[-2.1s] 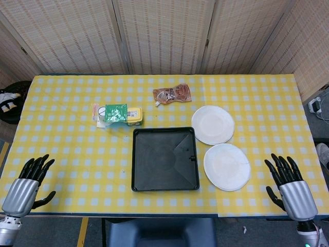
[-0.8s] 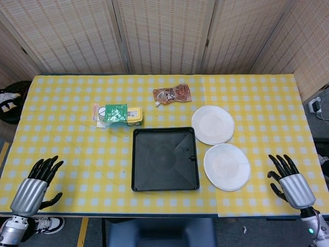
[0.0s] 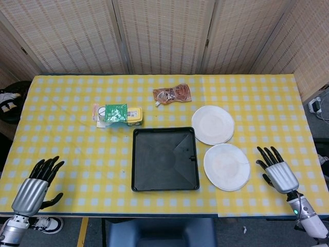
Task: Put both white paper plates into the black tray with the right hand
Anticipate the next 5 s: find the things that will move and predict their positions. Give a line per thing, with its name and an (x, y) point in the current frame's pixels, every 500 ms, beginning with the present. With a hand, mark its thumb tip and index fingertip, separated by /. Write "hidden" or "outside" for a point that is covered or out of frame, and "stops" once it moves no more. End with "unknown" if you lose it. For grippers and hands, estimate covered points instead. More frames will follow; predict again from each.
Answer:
white paper plate: (227, 167) (227, 167) (227, 167) (226, 166) (223, 164) (220, 162) (211, 161) (180, 161) (167, 159) stops
left robot hand: (62, 193)/(63, 162) (60, 194)/(61, 163) (58, 195)/(59, 163) (56, 193)/(56, 162) (51, 187)/(52, 160) (49, 187)/(51, 160) (50, 186)/(51, 159) (45, 185)/(45, 158) (43, 185)/(41, 157) stops
right robot hand: (263, 174)/(257, 162) (256, 180)/(248, 166) (250, 180)/(242, 167) (246, 181)/(238, 168) (242, 180)/(239, 174) (240, 178)/(239, 175) (234, 177)/(232, 173) (203, 171)/(197, 165) (186, 164)/(179, 160) (181, 162)/(169, 154) (183, 164)/(166, 151)

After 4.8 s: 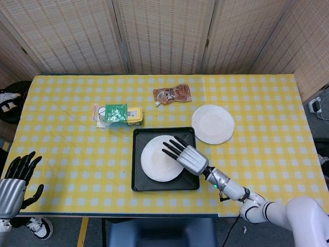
white paper plate: (213, 124) (213, 124) (213, 124) (213, 124) (213, 124) (213, 124) (213, 124) (212, 124) (211, 121) (210, 119) (210, 118)
left robot hand: (42, 185)/(41, 157) (43, 186)/(43, 157) (45, 186)/(44, 158) (50, 186)/(50, 158) (49, 185)/(49, 157) (47, 184)/(47, 157) (45, 184)/(45, 156) (43, 183)/(43, 156) (41, 182)/(40, 155) stops
right robot hand: (181, 163)/(162, 150) (187, 167)/(170, 152) (205, 164)/(188, 138) (234, 151)/(226, 133) (229, 151)/(224, 137) (223, 149)/(220, 137) (220, 146)/(217, 135) (217, 144)/(215, 135) (214, 140)/(214, 136) (213, 136)/(214, 134) (210, 135)/(211, 130)

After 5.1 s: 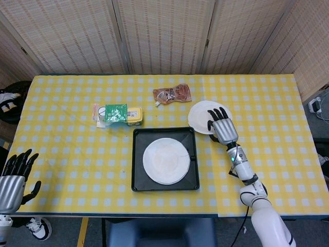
white paper plate: (210, 117) (210, 116) (209, 114) (203, 113) (184, 135) (167, 150) (159, 153) (162, 153) (165, 156) stops
left robot hand: (39, 181)/(38, 154) (39, 181)/(38, 154) (37, 181)/(35, 154) (38, 182)/(36, 155) (39, 183)/(38, 156) (37, 183)/(34, 155) (34, 183)/(30, 155) (34, 183)/(31, 155) (36, 185)/(34, 157) (38, 185)/(37, 158) (39, 185)/(38, 157)
right robot hand: (210, 134)/(210, 130) (209, 133)/(208, 127) (207, 130)/(207, 126) (206, 130)/(206, 126) (194, 154)/(192, 150) (177, 167)/(174, 164) (170, 170)/(167, 166) (173, 170)/(170, 166) (179, 174)/(166, 159) (186, 180)/(169, 156) (223, 182)/(211, 152)

